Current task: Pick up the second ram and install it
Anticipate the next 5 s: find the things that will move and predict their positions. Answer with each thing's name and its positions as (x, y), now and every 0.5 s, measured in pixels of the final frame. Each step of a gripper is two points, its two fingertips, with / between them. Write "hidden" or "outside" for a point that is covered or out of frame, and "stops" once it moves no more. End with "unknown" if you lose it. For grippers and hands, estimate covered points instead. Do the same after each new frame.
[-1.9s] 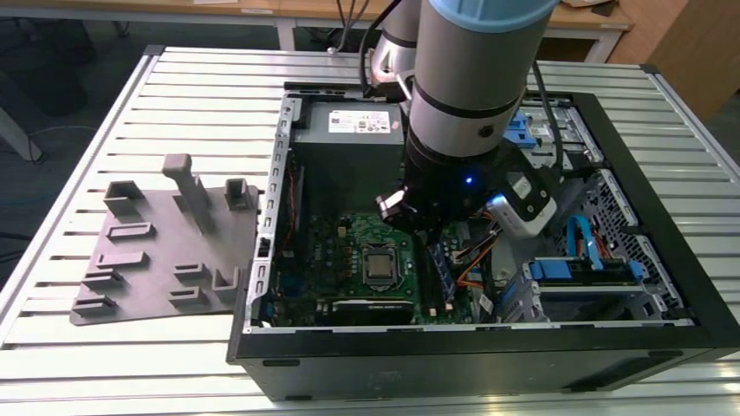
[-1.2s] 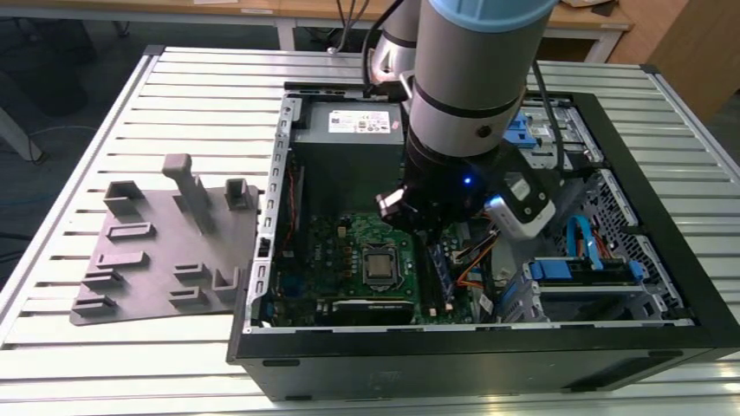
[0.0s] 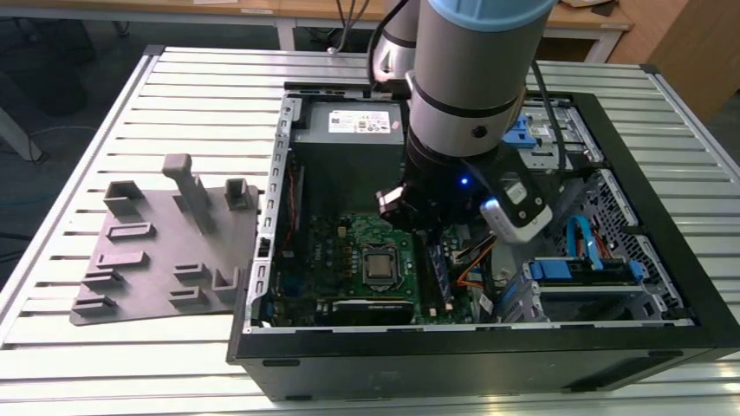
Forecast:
RAM stick: (439, 265) (439, 265) (437, 264) (428, 264) (425, 263) (424, 263) stops

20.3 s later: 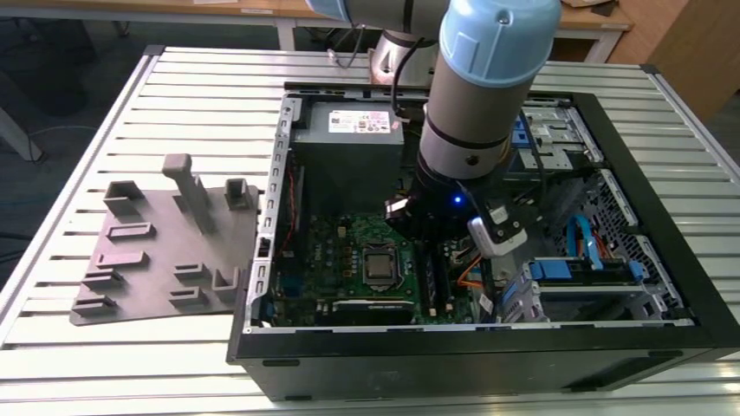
gripper: (428, 247)/(427, 247) (428, 247)/(427, 247) (428, 247)/(427, 247) (427, 248)/(427, 248) (427, 249)/(426, 249) (428, 249)/(426, 249) (430, 249)/(423, 249) (433, 241)/(426, 241) (434, 233)/(429, 234) stops

